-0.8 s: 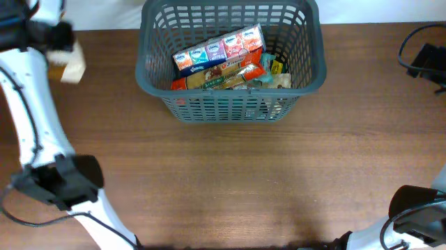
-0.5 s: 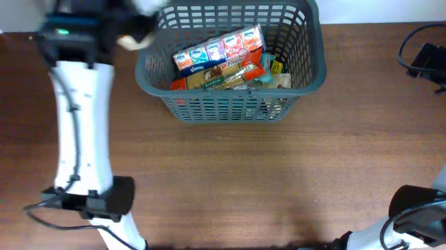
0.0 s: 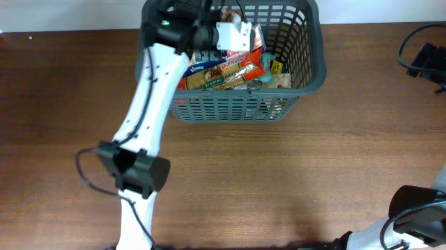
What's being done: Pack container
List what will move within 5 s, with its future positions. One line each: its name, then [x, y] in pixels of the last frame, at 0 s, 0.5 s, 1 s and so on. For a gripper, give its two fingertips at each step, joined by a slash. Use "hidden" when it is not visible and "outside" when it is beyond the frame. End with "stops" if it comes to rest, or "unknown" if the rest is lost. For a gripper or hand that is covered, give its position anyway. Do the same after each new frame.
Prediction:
beige and brown snack bag: [213, 30] [200, 69] [195, 67] stops
robot's left gripper: [226, 37]/[226, 41] [223, 29]/[231, 64] outside/[129, 6] outside/[51, 29] stops
robot's right gripper: [413, 68]/outside [413, 68]/outside [413, 68]/outside [409, 66]/outside [396, 60]/[431, 79] [398, 54]/[433, 72] [378, 55]/[431, 61] [350, 138]/[393, 145] [336, 153]/[374, 160] [333, 155]/[370, 162] [333, 155]/[370, 162]

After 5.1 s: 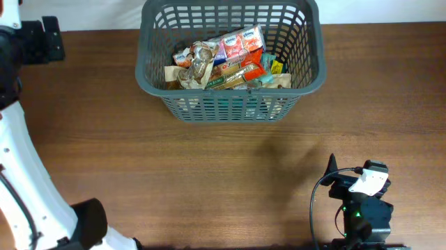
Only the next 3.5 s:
robot's left gripper: outside/[53, 31] [57, 151]/[112, 152] [68, 167]/[120, 167] [61, 143]/[116, 140] [97, 147]/[141, 146] [111, 154]/[150, 154] stops

